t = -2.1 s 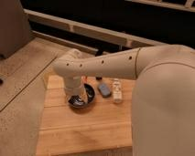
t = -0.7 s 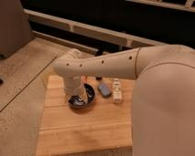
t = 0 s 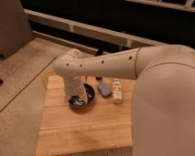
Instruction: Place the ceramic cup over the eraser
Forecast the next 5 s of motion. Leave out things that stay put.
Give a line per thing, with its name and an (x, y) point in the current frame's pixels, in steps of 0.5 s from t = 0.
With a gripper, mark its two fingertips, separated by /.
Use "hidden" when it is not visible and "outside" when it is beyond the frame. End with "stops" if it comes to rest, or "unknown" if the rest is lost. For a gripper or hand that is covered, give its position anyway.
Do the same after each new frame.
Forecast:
robot's right gripper: (68, 103)/(87, 101) (76, 90)/(94, 89) (90, 65)/(107, 61) (93, 55)/(108, 48) (91, 49)/(106, 42) (92, 50)/(107, 42) (98, 48)/(112, 39) (105, 49)/(120, 45) (107, 60)/(121, 57) (107, 62)/(120, 59) (109, 62)/(121, 59)

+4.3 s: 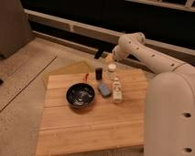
white ceramic cup: (112, 72) (112, 72) (112, 72) (112, 72) (112, 72) (112, 72) (112, 72) (112, 72) (113, 72) (112, 72) (115, 65)
robot's right gripper: (105, 63)/(118, 59) (109, 62)/(122, 59) (107, 62)/(120, 59) (108, 62)/(121, 59) (109, 62)/(121, 59) (102, 68)/(114, 64) (105, 70)/(116, 65) (106, 70)/(117, 65) (108, 70)/(114, 68) (110, 68)/(111, 68) (114, 61)/(115, 60)

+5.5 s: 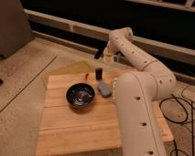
white ceramic cup: (109, 57) (105, 55) (100, 54) (97, 58) (97, 61) (98, 63) (98, 64) (99, 66) (99, 67) (99, 70) (99, 74)
robot's right gripper: (108, 53)/(109, 52) (103, 48)/(104, 48) (100, 51)/(101, 50) (97, 53)/(98, 53) (96, 57)/(97, 56) (97, 59)/(98, 59) (98, 61)/(99, 60) (98, 62)/(99, 62) (98, 64)/(99, 63) (98, 67)/(99, 66) (97, 72)/(101, 70)

